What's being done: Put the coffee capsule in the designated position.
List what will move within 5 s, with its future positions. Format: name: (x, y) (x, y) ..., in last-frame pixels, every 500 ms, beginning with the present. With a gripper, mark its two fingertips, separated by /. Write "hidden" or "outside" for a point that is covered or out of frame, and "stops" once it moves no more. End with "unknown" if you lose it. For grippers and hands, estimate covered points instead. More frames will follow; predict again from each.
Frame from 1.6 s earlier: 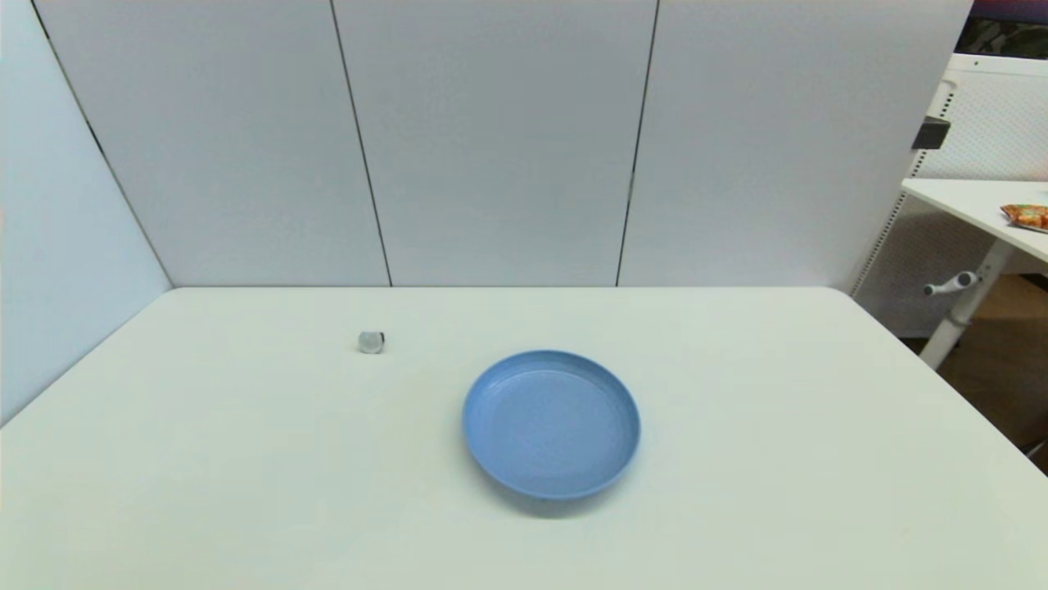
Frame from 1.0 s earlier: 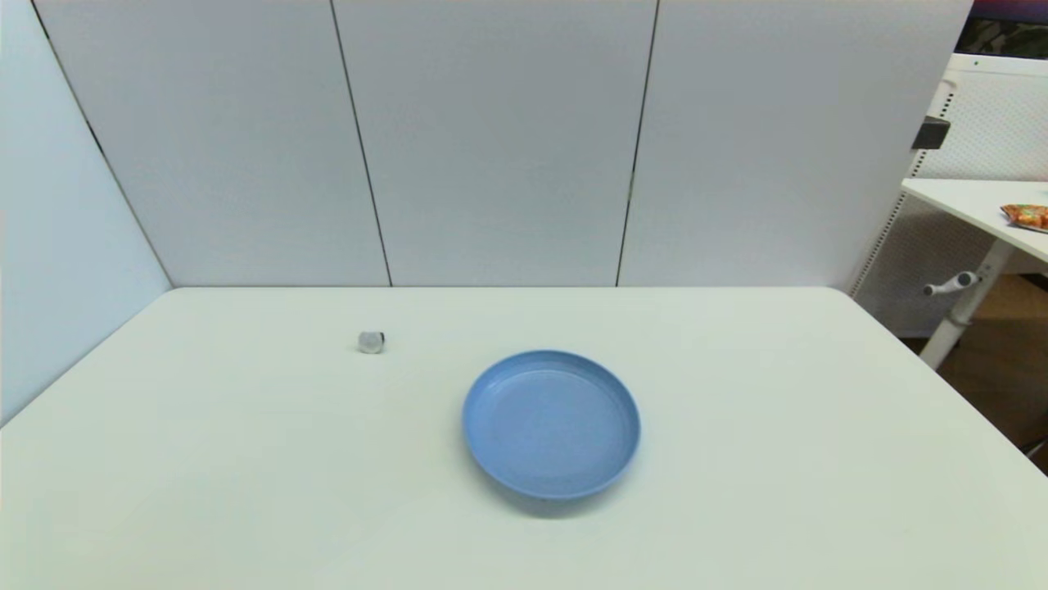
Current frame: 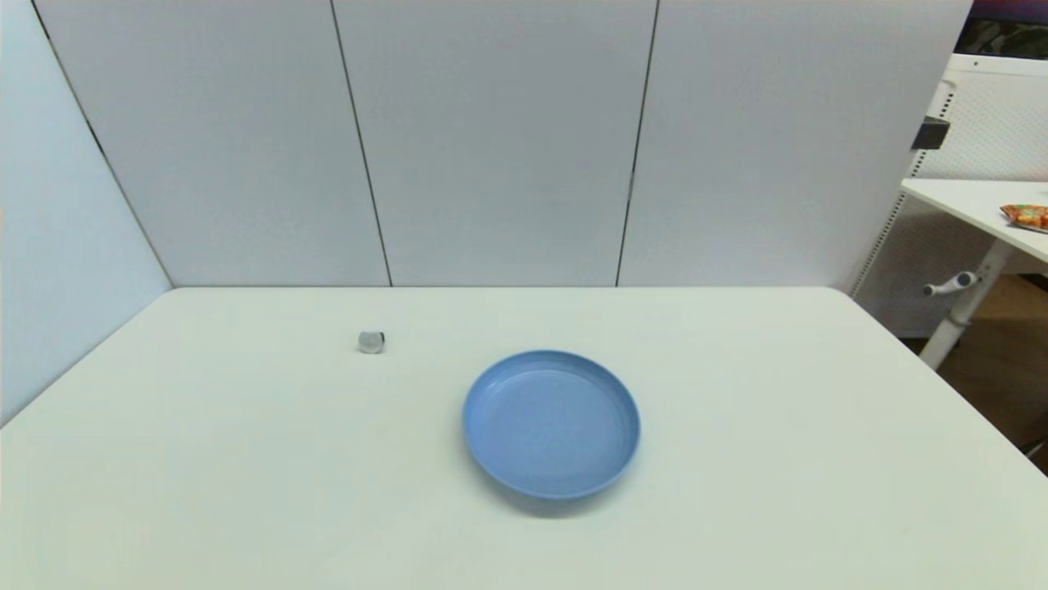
dark woven basket: hidden hidden hidden hidden hidden hidden hidden (1022, 157) (1016, 164) (999, 161) (1002, 168)
robot's left gripper: outside (43, 347)/(156, 402) (271, 306)/(344, 344) (335, 331)/(397, 357) (333, 328)/(396, 349) (338, 322)/(401, 336) (345, 325)/(407, 336) (337, 332)/(400, 341) stops

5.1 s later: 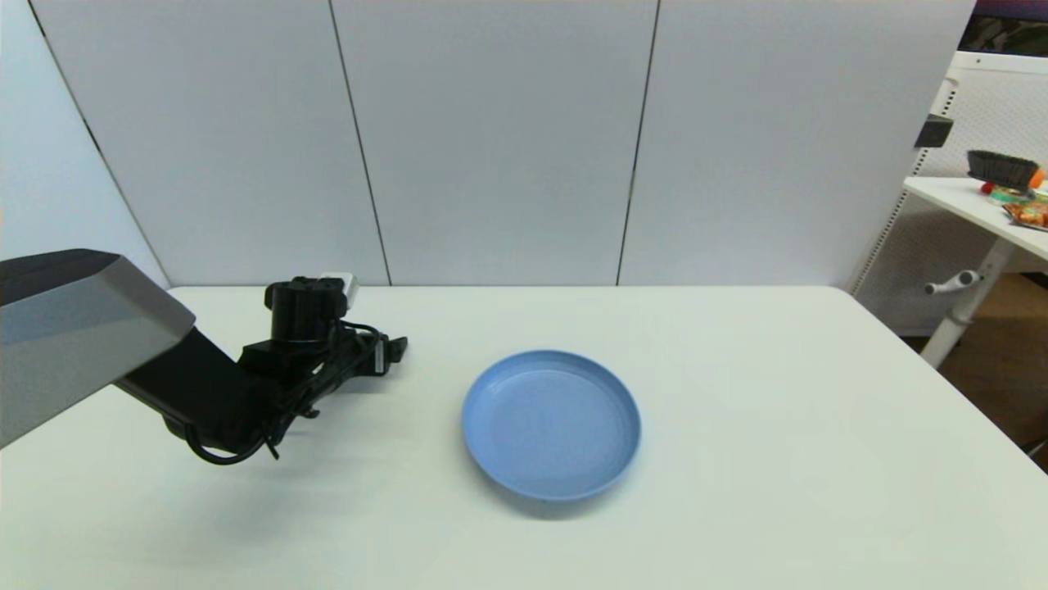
coffee capsule with silver lid: hidden hidden hidden hidden hidden (406, 333) (489, 408) (561, 466) (591, 497) (584, 508) (578, 517)
robot's left gripper: (338, 338)/(401, 341) (341, 338)/(403, 339) (355, 341)/(389, 341) (362, 342)/(380, 342) (368, 324)/(388, 325) (391, 327)/(412, 336) (482, 394)/(503, 414) (582, 447)/(601, 475) (602, 486)/(621, 514) (592, 492)/(610, 520) (582, 491)/(600, 518)

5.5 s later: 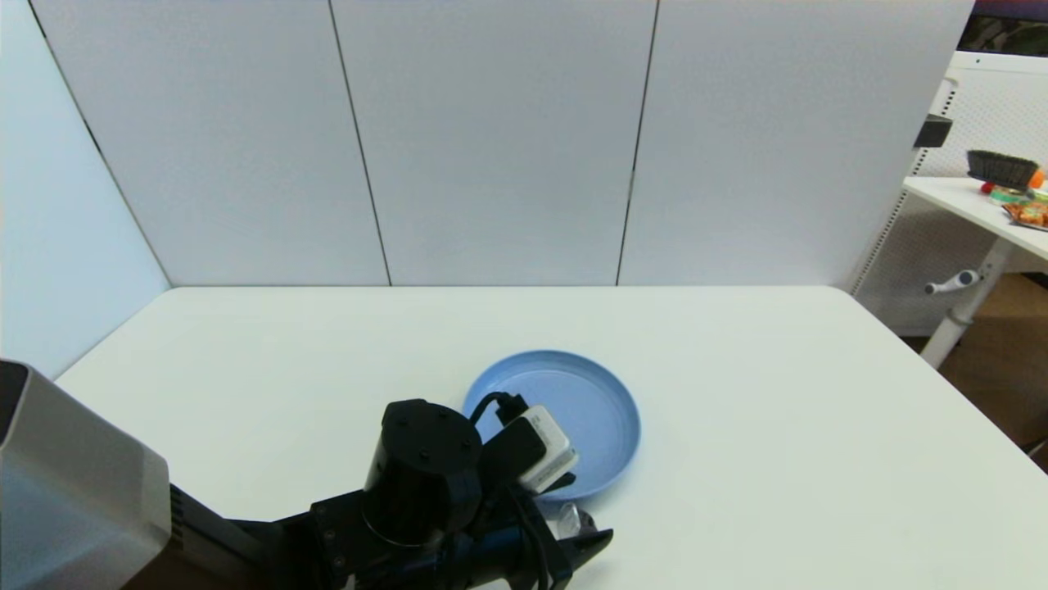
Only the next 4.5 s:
robot's left gripper: (567, 476)/(601, 524) (563, 449)/(619, 525) (475, 412)/(547, 520) (164, 413)/(252, 478) outside/(84, 521) outside/(94, 583) outside outside stops

